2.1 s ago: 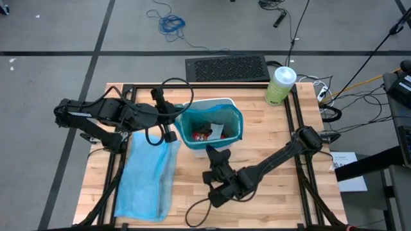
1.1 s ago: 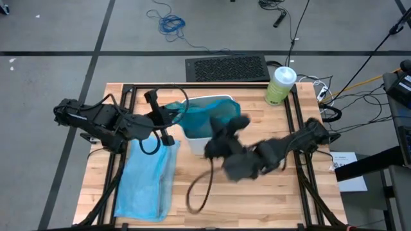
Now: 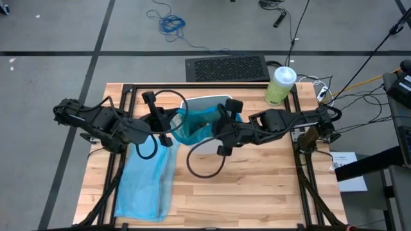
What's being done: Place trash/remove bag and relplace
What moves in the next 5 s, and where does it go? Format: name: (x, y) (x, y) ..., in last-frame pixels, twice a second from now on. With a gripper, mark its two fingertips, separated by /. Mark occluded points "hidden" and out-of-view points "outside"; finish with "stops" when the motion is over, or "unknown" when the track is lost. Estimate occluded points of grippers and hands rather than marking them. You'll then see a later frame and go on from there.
robot's left gripper: (180, 109)/(180, 109) (179, 109)/(179, 109) (179, 109)/(179, 109) (179, 109)/(179, 109) (179, 109)/(180, 109) (178, 104)/(181, 112) (178, 103)/(181, 112) (178, 104)/(181, 112) (175, 97)/(179, 107) (185, 92)/(188, 101) (199, 93)/(201, 103)
robot's right gripper: (212, 124)/(213, 123) (213, 124)/(215, 114) (212, 105)/(212, 103) (212, 108)/(212, 108) (214, 104)/(214, 104) (214, 105)/(214, 105) (215, 93)/(216, 87) (211, 95)/(211, 94) (207, 93)/(207, 93) (204, 93)/(204, 93) (203, 96)/(203, 96)

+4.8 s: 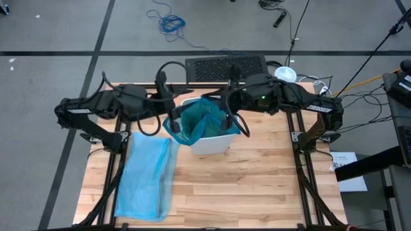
teal trash bag with blue drawstring: (202, 121) (202, 122) (201, 122) (196, 121) (194, 120) (194, 120) (195, 120) (195, 118) (195, 116) (193, 117) (191, 118)
robot's left gripper: (194, 91)/(197, 101) (204, 92)/(207, 102) (207, 96)/(208, 98) (196, 93)/(196, 93) (195, 94)/(195, 94) (194, 93)/(194, 93) stops
robot's right gripper: (204, 95)/(204, 95) (203, 99)/(203, 99) (203, 100)/(203, 100) (214, 132)/(213, 123) (200, 152)/(198, 146) (195, 145)/(194, 142) (190, 146)/(189, 143) (191, 141)/(190, 138) (189, 133)/(189, 133) (193, 112)/(193, 112) (198, 114)/(199, 110)

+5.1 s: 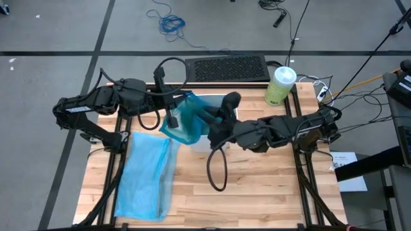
teal trash bag with blue drawstring: (191, 119) (190, 118) (190, 118) (190, 117) (195, 115) (199, 114) (198, 116) (193, 119) (190, 119) (193, 117) (199, 114)
robot's right gripper: (202, 112)/(203, 105) (207, 131)/(206, 122) (196, 129)/(194, 120) (200, 126)/(200, 126) (204, 118)/(204, 118) (207, 115)/(207, 115) (216, 118)/(215, 108) (213, 124)/(210, 114) (201, 124)/(200, 121) (207, 123)/(207, 123) (213, 117)/(213, 117)

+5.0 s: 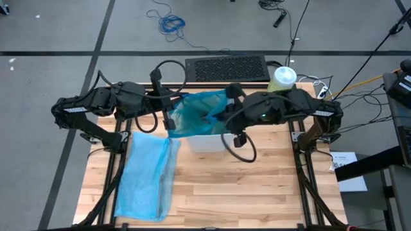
robot's left gripper: (188, 94)/(188, 94) (194, 104)/(194, 106) (200, 103)/(200, 111) (201, 109)/(201, 112) (202, 109)/(202, 109) (200, 104)/(200, 104) (197, 106)/(197, 106) (199, 105)/(199, 113) (201, 98)/(202, 107) (202, 103)/(202, 103) (199, 110)/(199, 110)
robot's right gripper: (213, 117)/(213, 117) (205, 110)/(205, 110) (202, 110)/(202, 110) (201, 108)/(201, 108) (201, 107)/(201, 107) (201, 110)/(201, 106) (203, 108)/(204, 101) (202, 104)/(203, 95) (201, 104)/(202, 95) (206, 104)/(207, 95) (209, 89)/(209, 81)

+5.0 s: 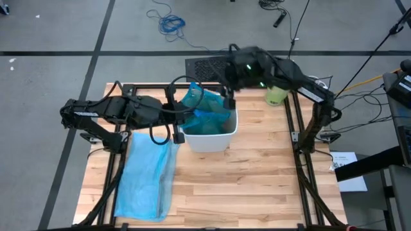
teal trash bag with blue drawstring: (205, 112) (205, 112) (204, 114) (203, 117) (203, 120) stops
robot's left gripper: (199, 110)/(199, 110) (198, 111)/(198, 111) (196, 111)/(196, 111) (187, 102)/(187, 102) (191, 106)/(191, 106) (193, 103)/(194, 108) (197, 101)/(198, 105) (200, 104)/(200, 104) (197, 111)/(197, 111) (200, 109)/(200, 114) (201, 102)/(202, 110)
robot's right gripper: (209, 89)/(209, 81) (197, 85)/(197, 75) (193, 86)/(193, 86) (195, 96)/(195, 96) (194, 108)/(194, 108) (194, 107)/(194, 107) (193, 108)/(193, 108) (193, 109)/(193, 109) (200, 104)/(200, 104) (201, 107)/(201, 107) (201, 109)/(201, 109)

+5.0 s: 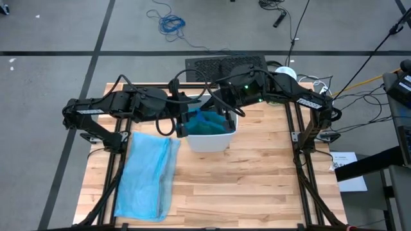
teal trash bag with blue drawstring: (206, 120) (206, 119) (207, 117) (203, 114) (198, 111) (198, 110) (196, 111) (194, 112) stops
robot's left gripper: (201, 102)/(202, 110) (204, 102)/(204, 103) (203, 99)/(203, 100) (194, 88)/(194, 88) (183, 81)/(183, 81) (181, 80)/(181, 80) (181, 80)/(181, 80) (182, 81)/(182, 81) (184, 81)/(184, 81) (185, 80)/(185, 80) (176, 74)/(176, 74)
robot's right gripper: (201, 109)/(201, 109) (200, 110)/(200, 110) (210, 106)/(209, 94) (231, 105)/(230, 91) (235, 116)/(233, 105) (228, 125)/(228, 117) (221, 123)/(221, 113) (202, 121)/(204, 104) (172, 122)/(173, 104) (167, 111)/(167, 110) (170, 112)/(170, 112)

